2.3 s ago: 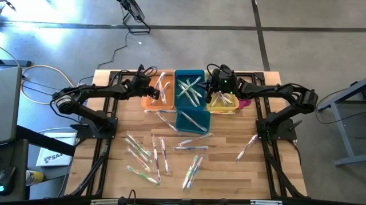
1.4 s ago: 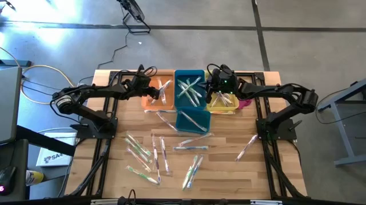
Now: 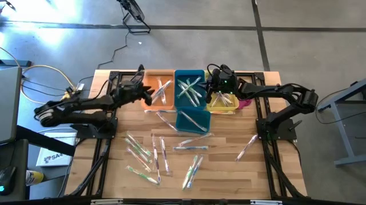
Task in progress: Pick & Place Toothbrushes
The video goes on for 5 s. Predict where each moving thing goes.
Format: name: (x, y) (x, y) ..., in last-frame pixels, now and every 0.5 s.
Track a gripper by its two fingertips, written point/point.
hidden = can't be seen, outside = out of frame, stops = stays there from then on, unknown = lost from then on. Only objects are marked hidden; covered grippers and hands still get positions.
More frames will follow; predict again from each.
robot's left gripper: (152, 87)/(155, 90) (150, 91)/(153, 95) (153, 101)/(155, 106) (154, 108)/(155, 113) stops
robot's right gripper: (198, 85)/(198, 84) (197, 83)/(197, 83) (195, 84)/(195, 84) (191, 91)/(191, 91) (188, 96)/(189, 96) (188, 114)/(188, 114) (192, 135)/(192, 135) (197, 139)/(197, 139) (197, 143)/(197, 139) (198, 146)/(199, 141) (199, 150)/(200, 145)

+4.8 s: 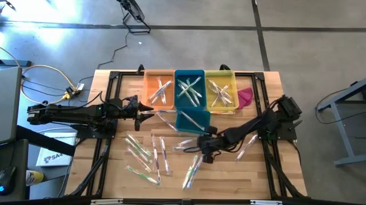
wrapped blue toothbrush: (190, 148) (190, 148) (190, 147) (189, 146) (184, 121) (180, 106) (176, 91) (175, 86) (175, 83) (173, 84) (173, 85)
robot's left gripper: (154, 110)/(155, 115) (154, 110)/(154, 115) (154, 111)/(154, 116) (154, 109)/(155, 114) (154, 104)/(155, 109) (151, 95)/(153, 99) (151, 91)/(152, 95) (154, 89)/(155, 93) (151, 85)/(152, 89) (150, 83)/(151, 89) (158, 83)/(159, 88)
robot's right gripper: (200, 149)/(200, 144) (199, 150)/(200, 145) (200, 149)/(200, 148) (199, 146)/(199, 146) (195, 122)/(195, 122) (189, 103)/(189, 103) (180, 92)/(180, 91) (179, 88)/(179, 88) (179, 85)/(179, 85) (178, 88)/(178, 88) (178, 88)/(178, 88)

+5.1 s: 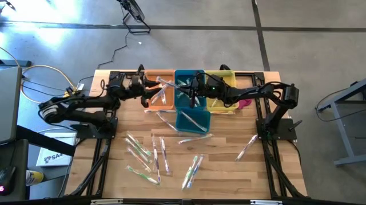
wrapped blue toothbrush: (173, 85) (173, 86) (173, 87) (173, 87) (172, 87) (171, 86) (168, 86) (164, 88) (161, 89) stops
robot's left gripper: (161, 83)/(162, 88) (169, 81)/(169, 87) (171, 86)/(170, 92) (171, 86)/(171, 87) (171, 87)/(171, 87) (170, 83)/(170, 84) (162, 76)/(163, 76) (159, 81)/(159, 81) (160, 85)/(161, 85) stops
robot's right gripper: (178, 88)/(178, 88) (179, 89)/(179, 89) (179, 88)/(179, 88) (179, 89)/(179, 89) (179, 90)/(179, 88) (181, 94)/(183, 85) (186, 92)/(188, 84) stops

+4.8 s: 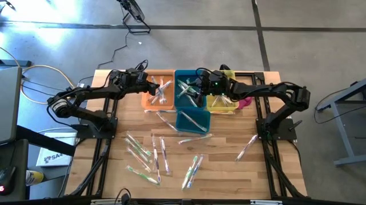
robot's left gripper: (158, 85)/(160, 86) (156, 82)/(159, 84) (155, 81)/(158, 84) (154, 80)/(158, 83) (154, 76)/(160, 83) (155, 74)/(161, 81) (155, 75)/(161, 81) (156, 75)/(161, 81) (158, 79)/(160, 83) (159, 83)/(160, 84) (160, 90)/(160, 90)
robot's right gripper: (186, 92)/(188, 85) (186, 92)/(188, 85) (186, 92)/(188, 85) (186, 92)/(188, 85) (186, 92)/(188, 85) (186, 93)/(188, 85) (186, 93)/(188, 85) (186, 93)/(188, 85) (186, 91)/(189, 83) (195, 89)/(196, 87) (203, 87)/(203, 87)

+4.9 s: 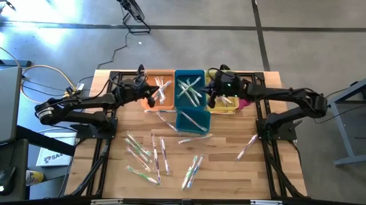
robot's left gripper: (160, 87)/(160, 87) (163, 98)/(163, 98) (160, 106)/(160, 106) (153, 111)/(153, 111) (153, 112)/(153, 112) (153, 112)/(153, 112) (154, 115)/(154, 115) (154, 115)/(154, 115) (150, 113)/(152, 117) (152, 113)/(152, 113) (152, 118)/(152, 118)
robot's right gripper: (201, 88)/(201, 88) (210, 86)/(210, 86) stops

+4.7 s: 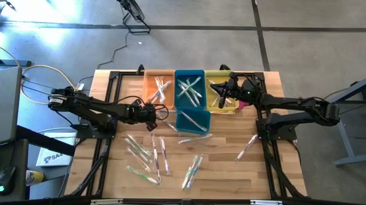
wrapped pale toothbrush: (160, 111) (160, 111) (160, 111) (160, 111) (160, 111) (160, 111) (157, 117) (150, 122) stops
wrapped purple toothbrush: (168, 122) (168, 122) (168, 122) (168, 122) (168, 122) (168, 122) (167, 126) (167, 130) stops
robot's left gripper: (152, 113)/(152, 113) (150, 119)/(151, 119) (149, 114)/(149, 114) (151, 110)/(151, 110) (154, 109)/(154, 109) (154, 111)/(154, 111) (151, 119)/(151, 119) (144, 125)/(144, 125) (144, 123)/(144, 123) (159, 121)/(159, 121) (158, 118)/(158, 120)

